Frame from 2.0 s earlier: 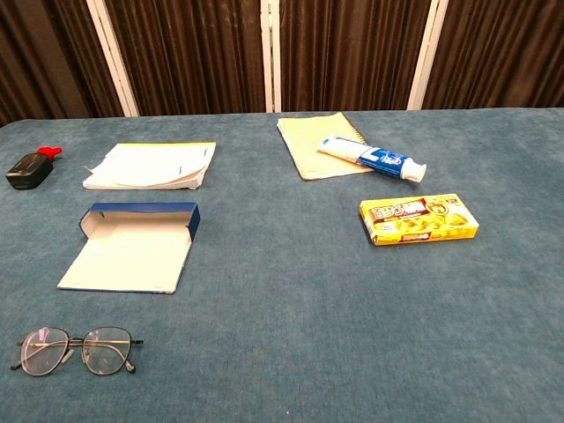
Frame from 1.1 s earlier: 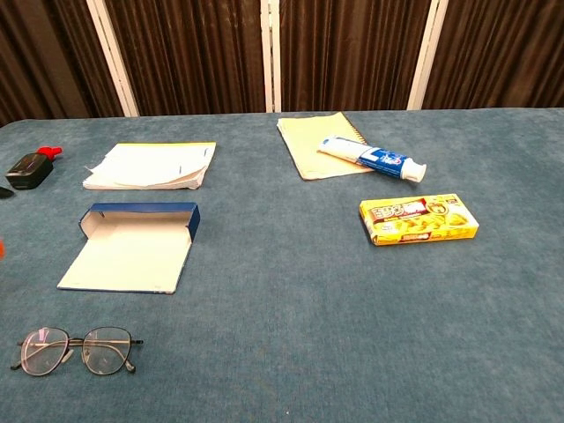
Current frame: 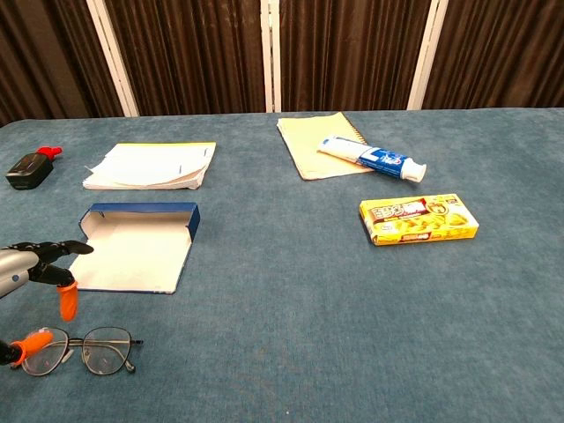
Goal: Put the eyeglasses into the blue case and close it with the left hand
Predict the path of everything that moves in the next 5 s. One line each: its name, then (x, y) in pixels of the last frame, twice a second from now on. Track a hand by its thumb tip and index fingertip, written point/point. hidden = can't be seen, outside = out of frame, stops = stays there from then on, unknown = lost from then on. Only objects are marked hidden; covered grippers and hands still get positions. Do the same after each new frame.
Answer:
thin-framed eyeglasses: (77, 351) (77, 351) (76, 352) (70, 350) (93, 271) (119, 233) (132, 231) (137, 232) (139, 230) (145, 225) (155, 219)
blue glasses case: (132, 246) (132, 246) (132, 246) (132, 246) (132, 246) (132, 246) (132, 246) (132, 246) (133, 245) (137, 241) (144, 237)
left robot hand: (52, 334)/(69, 321) (68, 345)/(80, 331) (73, 348)/(78, 338) (69, 341)/(71, 338) (89, 265)/(91, 261) (116, 228)/(117, 225) (127, 231)/(136, 198) (128, 238)/(150, 161) (135, 236)/(159, 159) (148, 231)/(170, 158) (160, 220)/(180, 150)

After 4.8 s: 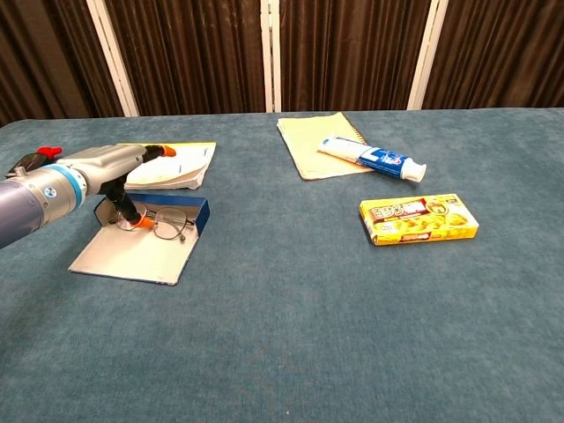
thin-framed eyeglasses: (152, 220) (161, 218) (165, 217) (165, 217) (165, 217) (165, 217) (165, 217) (165, 216) (169, 211) (173, 205) (173, 205)
blue glasses case: (143, 237) (145, 236) (148, 235) (148, 235) (148, 235) (148, 235) (148, 235) (148, 235) (155, 223) (162, 211) (161, 213)
left robot hand: (155, 225)/(175, 153) (167, 214)/(186, 145) (167, 213)/(188, 142) (138, 238)/(171, 157) (124, 264)/(165, 180) (124, 277)/(164, 192) (126, 279)/(165, 197) (128, 279)/(166, 199) (131, 259)/(165, 188) (134, 237)/(164, 176) (138, 240)/(161, 205)

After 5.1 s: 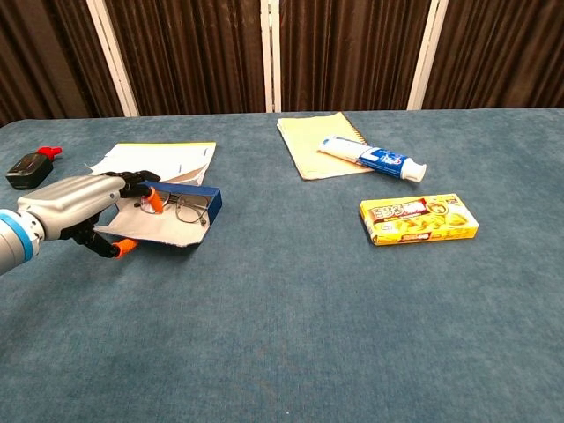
thin-framed eyeglasses: (173, 205) (163, 218) (132, 257) hidden hidden hidden hidden hidden hidden hidden hidden
blue glasses case: (161, 213) (153, 223) (121, 258) (110, 273) (113, 271) (115, 270) (115, 271) (115, 271) (102, 283) (94, 291) (93, 293)
left robot hand: (138, 241)/(160, 212) (116, 244)/(122, 239) (77, 263)/(83, 259) (79, 263)/(84, 259) (103, 253)/(107, 247) (109, 249)/(134, 195) (96, 275)/(147, 187) (92, 299)/(138, 236) (87, 307)/(120, 260) (86, 311)/(111, 268) (70, 291)/(122, 205)

